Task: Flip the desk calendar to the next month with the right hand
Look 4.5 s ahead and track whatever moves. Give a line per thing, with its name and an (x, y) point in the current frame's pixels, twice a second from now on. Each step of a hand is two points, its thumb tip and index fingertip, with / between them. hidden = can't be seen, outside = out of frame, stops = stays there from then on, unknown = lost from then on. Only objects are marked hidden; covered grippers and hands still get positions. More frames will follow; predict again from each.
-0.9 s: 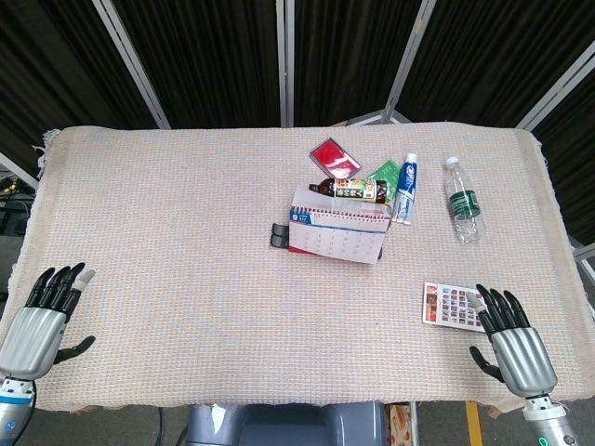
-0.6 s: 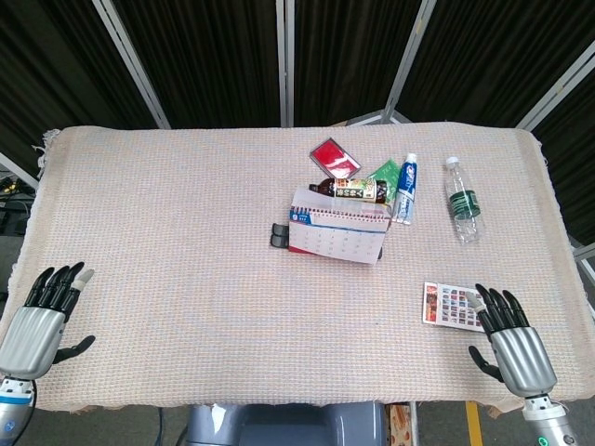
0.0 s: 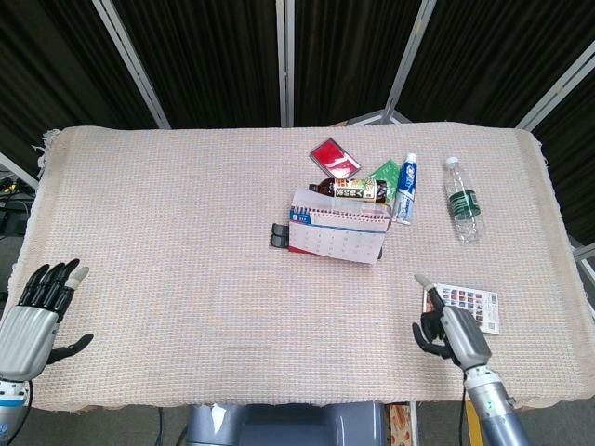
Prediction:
spiral desk calendar: (338, 226) (338, 226) (338, 226) (337, 225) (323, 219) (317, 219) (318, 218) (320, 219) (321, 217) (320, 225)
long black plastic object: (326, 243) (326, 243) (326, 243) (326, 243) (314, 236) stops
right robot hand: (415, 324)/(416, 276) (374, 319)/(374, 266) (371, 312)/(371, 263) (365, 304)/(370, 257) (342, 288)/(348, 244) (326, 280)/(328, 237) (330, 248)/(332, 203) (347, 235)/(353, 184) (362, 247)/(368, 190) (378, 258)/(382, 200)

